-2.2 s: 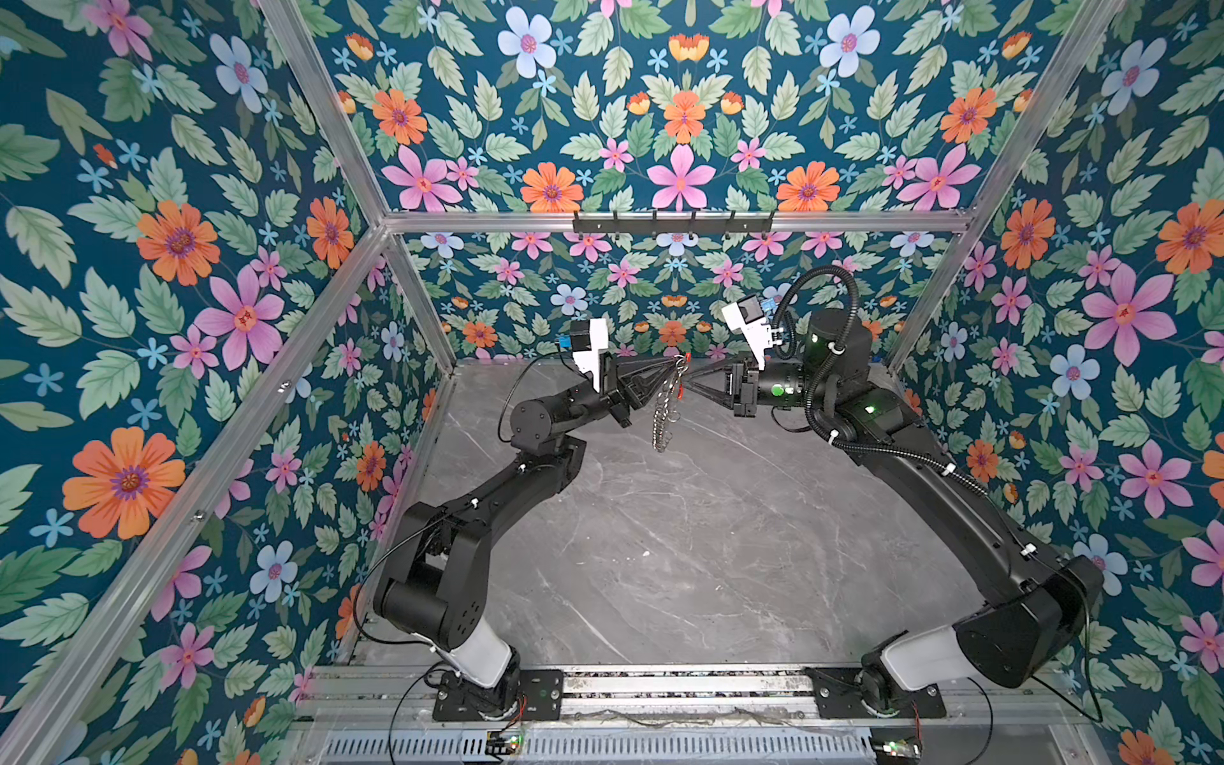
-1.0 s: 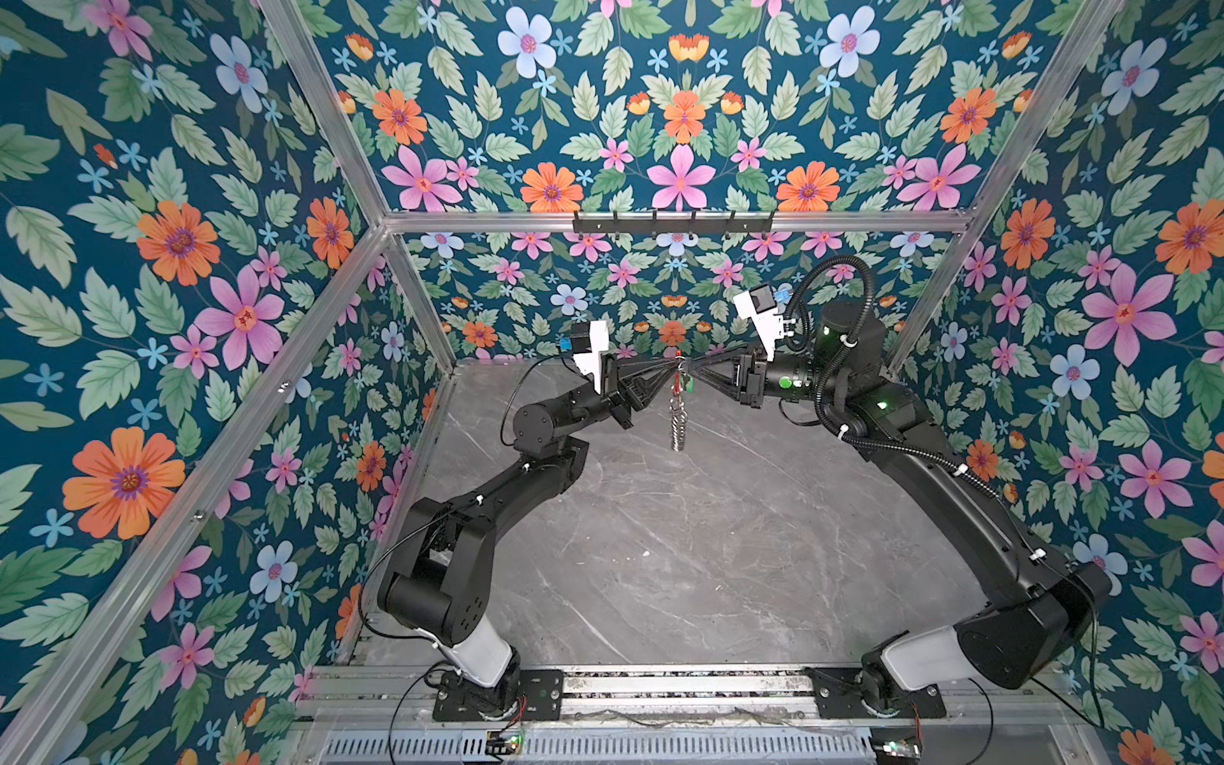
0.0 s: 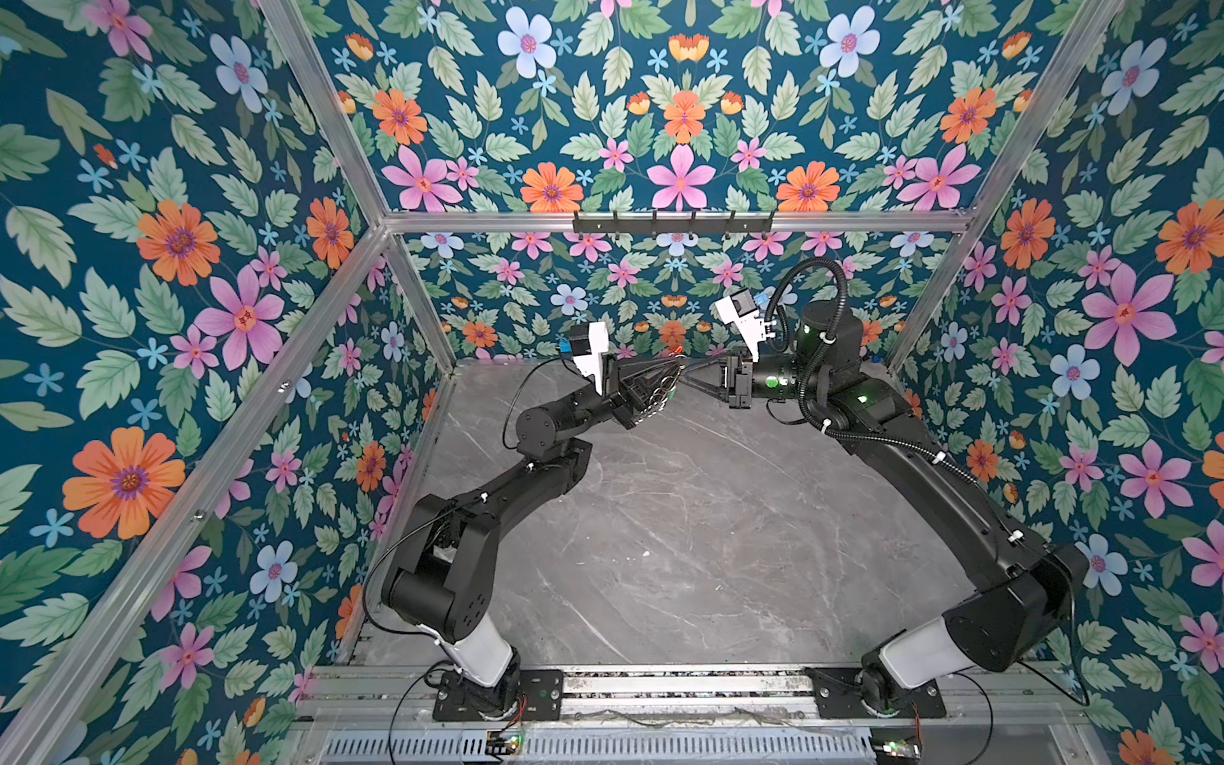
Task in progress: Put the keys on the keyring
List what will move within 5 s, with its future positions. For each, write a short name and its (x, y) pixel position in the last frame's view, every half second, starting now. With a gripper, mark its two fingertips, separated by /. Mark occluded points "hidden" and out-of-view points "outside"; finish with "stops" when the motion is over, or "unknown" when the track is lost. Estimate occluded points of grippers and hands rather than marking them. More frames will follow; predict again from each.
large metal keyring with red handle: (658, 388) (688, 407) (691, 410) (678, 405) (686, 428) (690, 454) (688, 460) (686, 460) (683, 461) (695, 436) (695, 414)
green-headed key: (673, 379) (686, 387) (690, 394) (689, 396) (699, 411) (694, 427) (693, 431) (695, 433) (696, 434) (698, 426) (694, 401)
robot's left gripper: (678, 362)/(678, 362) (680, 369)/(680, 369) (682, 368)/(682, 368) (685, 367)/(685, 368) (685, 379)/(688, 389) (688, 413)/(689, 420) (689, 412)/(690, 423) (690, 413)/(691, 419) (692, 417)/(692, 417) (690, 404)/(690, 404) (685, 376)/(685, 376)
robot's right gripper: (677, 374)/(677, 374) (705, 372)/(709, 368) (695, 367)/(697, 365) (690, 366)/(691, 366) (695, 388)/(695, 388) (694, 415)/(694, 415) (693, 417)/(693, 417) (693, 418)/(693, 418) (692, 416)/(692, 416) (689, 406)/(693, 401) (702, 394)/(709, 386)

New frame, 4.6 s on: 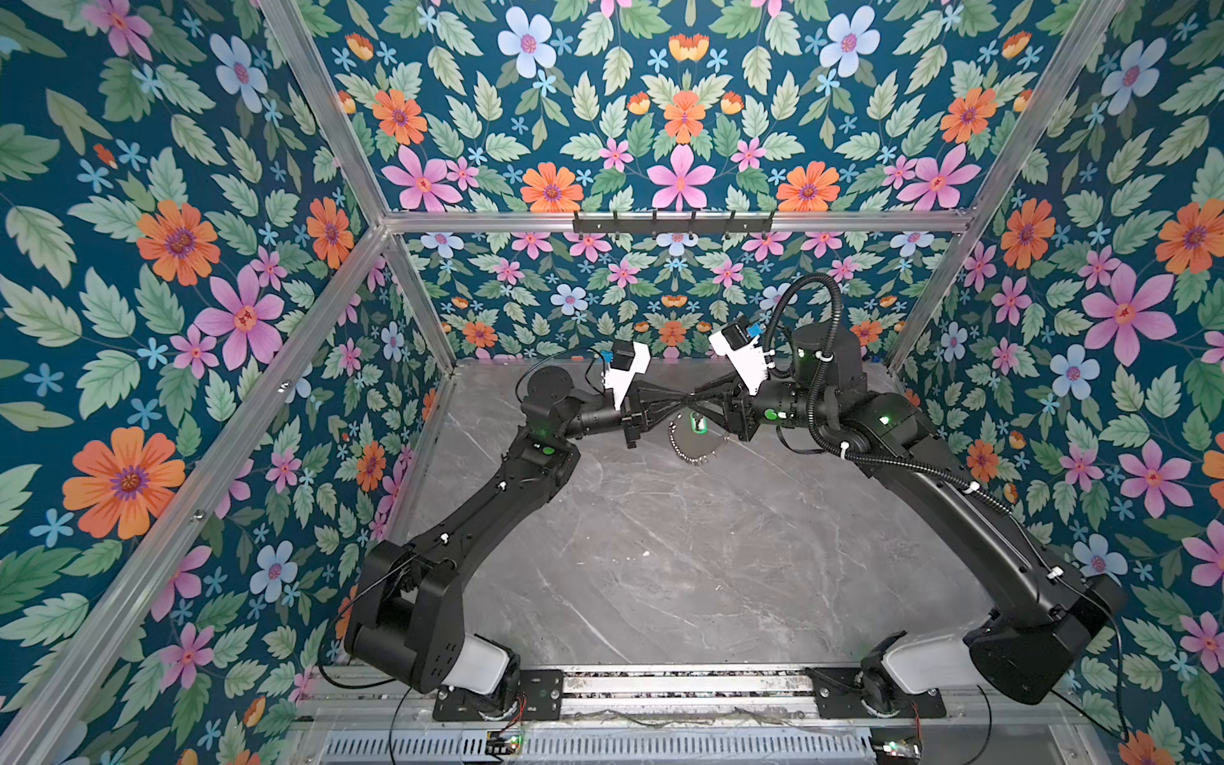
large metal keyring with red handle: (698, 430) (694, 410) (687, 400) (678, 398) (669, 396) (682, 407) (685, 393) stops
green-headed key: (698, 425) (693, 395) (690, 382) stops
robot's left gripper: (689, 398)/(689, 399) (685, 374)/(685, 375) (685, 369)/(685, 370) (685, 366)/(685, 366) stops
robot's right gripper: (688, 401)/(695, 393) (700, 392)/(707, 383) (688, 384)/(688, 384) (677, 402)/(686, 390) (714, 392)/(721, 385) (698, 361)/(701, 359) (694, 363)/(696, 361) (694, 364)/(694, 364) (700, 360)/(704, 355) stops

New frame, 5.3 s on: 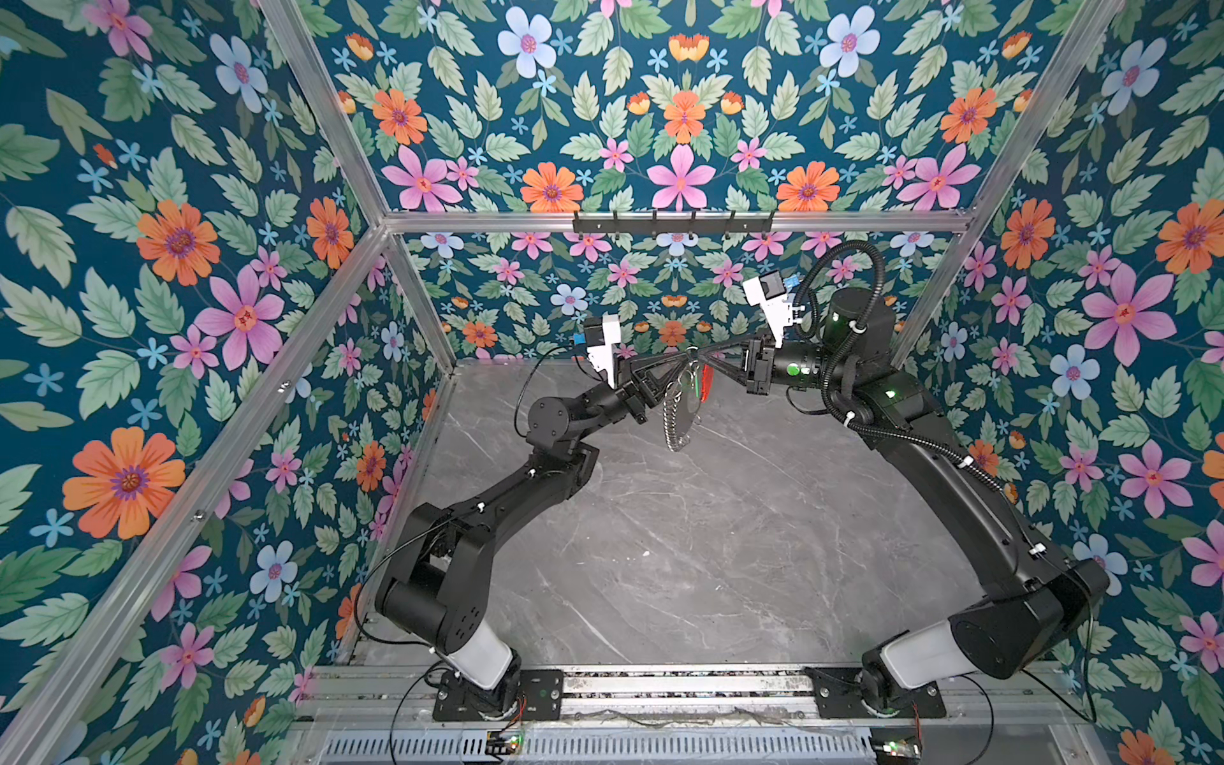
large metal keyring with red handle: (685, 402) (702, 405) (699, 431) (692, 444) (688, 443) (691, 441) (683, 412) (676, 401) (677, 401) stops
green-headed key: (692, 381) (696, 386) (697, 419) (698, 435) (693, 429) (693, 421) (689, 395) (694, 393) stops
robot's left gripper: (689, 356)/(689, 356) (678, 369)/(683, 383) (686, 392)/(690, 405) (689, 397)/(691, 409) (691, 398)/(692, 409) (692, 406)/(692, 406) (684, 378)/(684, 378) (689, 369)/(689, 369) stops
robot's right gripper: (698, 352)/(698, 352) (705, 370)/(705, 370) (699, 403)/(699, 403) (698, 408)/(698, 408) (696, 409)/(696, 409) (692, 402)/(692, 402) (715, 396)/(723, 389) (692, 380)/(699, 372) (679, 383)/(679, 383) (687, 406)/(694, 397) (721, 384)/(730, 375)

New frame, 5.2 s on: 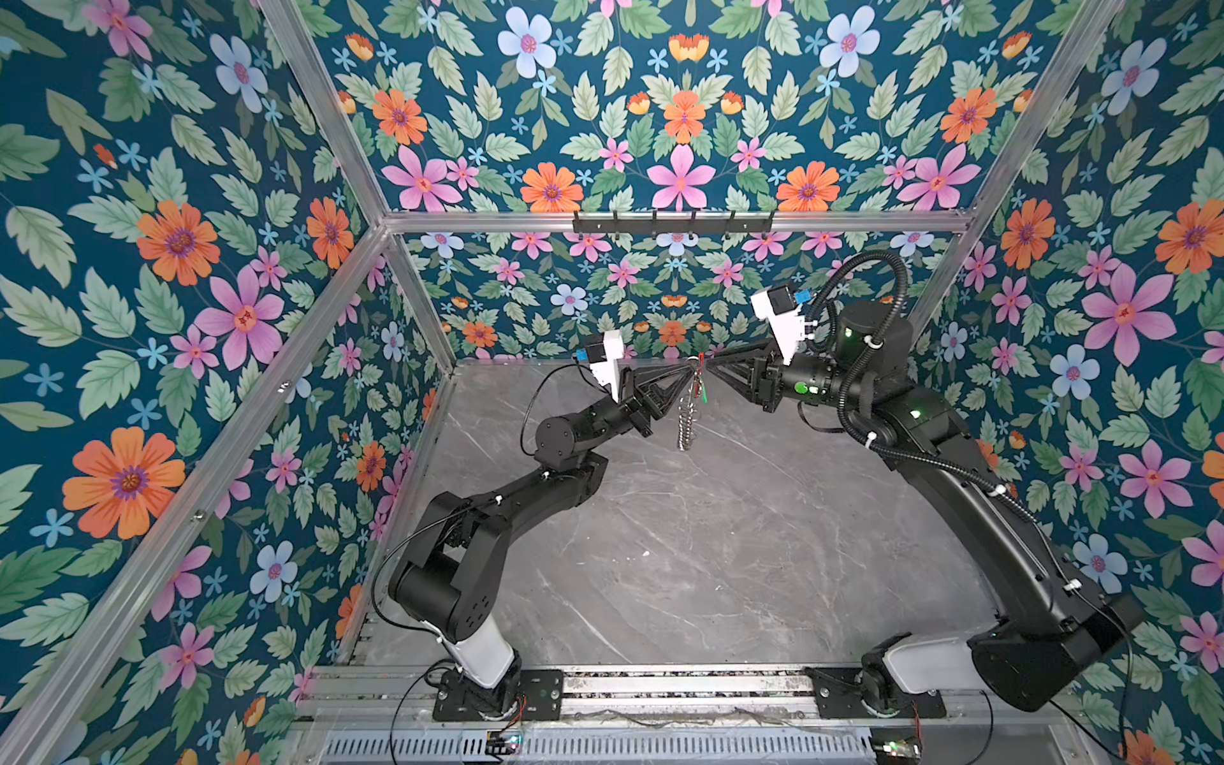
large metal keyring with red handle: (688, 402) (688, 402) (693, 408) (688, 417) (688, 436) (682, 445) (680, 441) (675, 428) (670, 409) (657, 404) (669, 393)
green-headed key: (704, 392) (699, 388) (703, 390) (696, 403) (694, 425) (688, 426) (687, 422) (683, 411) (677, 391) stops
robot's left gripper: (691, 367)/(691, 367) (692, 366)/(692, 366) (692, 364)/(692, 364) (671, 374)/(674, 386) (683, 393)/(685, 403) (685, 396)/(686, 402) (687, 402)/(687, 402) (682, 394)/(682, 394) (673, 372)/(673, 372) stops
robot's right gripper: (708, 363)/(714, 357) (699, 360)/(700, 358) (695, 358)/(695, 358) (692, 382)/(692, 382) (691, 400)/(691, 400) (687, 401)/(687, 401) (686, 400)/(686, 400) (681, 397)/(688, 388) (691, 402)/(698, 393) (668, 393)/(672, 388) (668, 394)/(668, 394)

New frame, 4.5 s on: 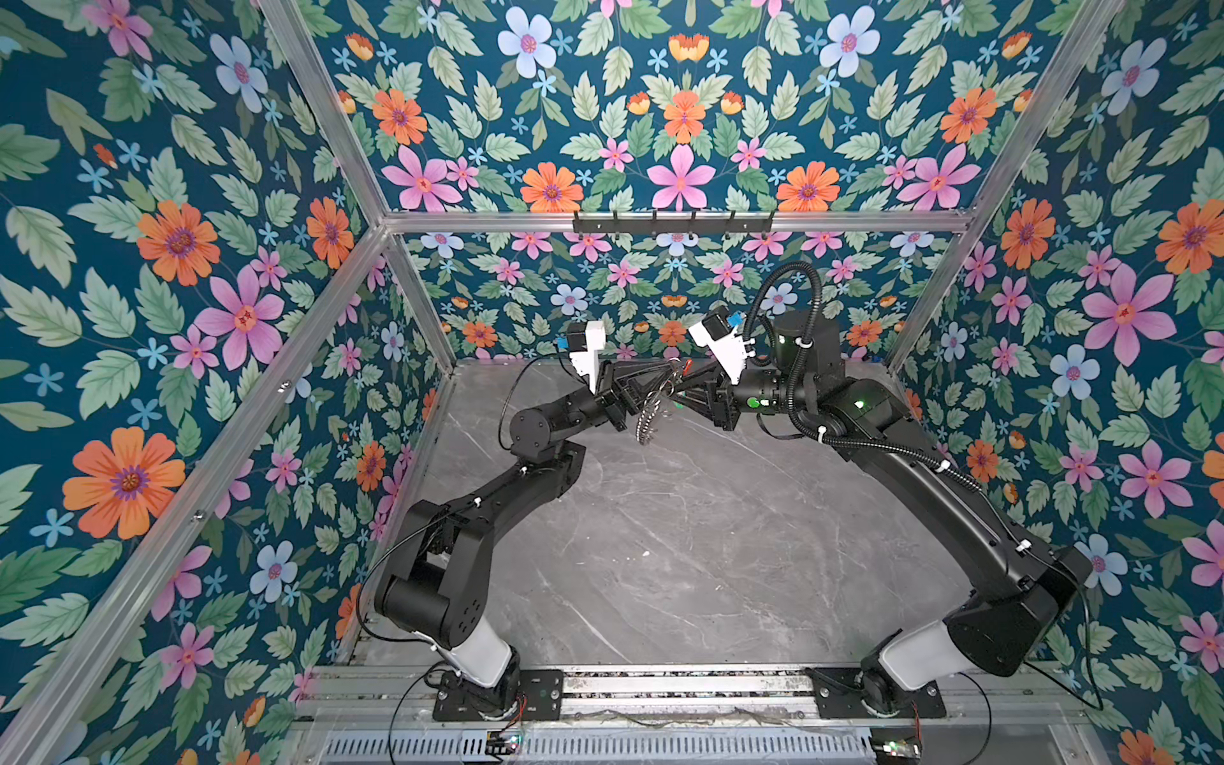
large metal keyring with red handle: (656, 404) (669, 392) (683, 403) (671, 412) (678, 415) (681, 417) (675, 407) (681, 412) (681, 416) (692, 420) (735, 429)
green-headed key: (671, 386) (675, 392) (686, 395) (681, 389) (683, 390) (685, 388) (683, 391) (685, 393) (687, 393) (697, 403) (737, 423)
robot's left gripper: (672, 366)/(672, 366) (670, 365)/(670, 366) (673, 372)/(673, 372) (675, 371)/(675, 371) (676, 371)/(676, 372) (679, 372)/(679, 372) (679, 371)/(679, 371) (680, 372)/(680, 372) (680, 371)/(680, 371) (690, 384)/(690, 384) (751, 396)/(751, 396)
robot's right gripper: (667, 393)/(671, 388) (670, 394)/(670, 394) (690, 384)/(690, 384) (681, 385)/(682, 385) (688, 390)/(688, 390) (686, 387)/(686, 387) (690, 389)/(690, 389) (692, 383)/(692, 383) (688, 388)/(688, 388) (708, 415)/(720, 405) (786, 397)/(803, 396)

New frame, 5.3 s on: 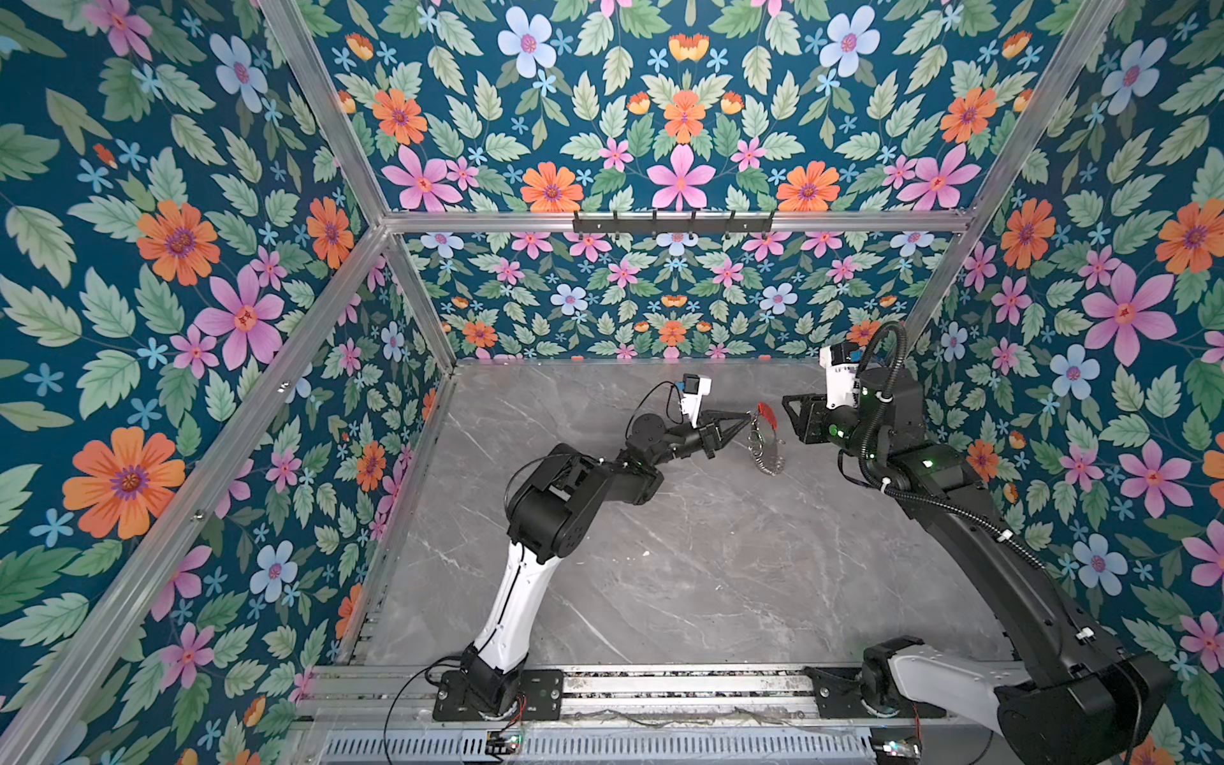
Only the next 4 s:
large metal keyring with red handle: (767, 438) (722, 441) (699, 447) stops
green-headed key: (757, 442) (716, 456) (694, 466) stops
robot's left gripper: (750, 417)/(750, 417) (701, 453)/(701, 453) (674, 453)/(679, 455) (614, 438)/(650, 443) (551, 465)/(598, 470) (549, 481)/(596, 484) (524, 480)/(574, 482) (503, 478)/(550, 483) (483, 478)/(531, 473)
robot's right gripper: (784, 401)/(800, 400) (777, 405)/(792, 405) (772, 407)/(788, 407) (794, 423)/(844, 428) (819, 481)/(866, 487) (823, 466)/(871, 472) stops

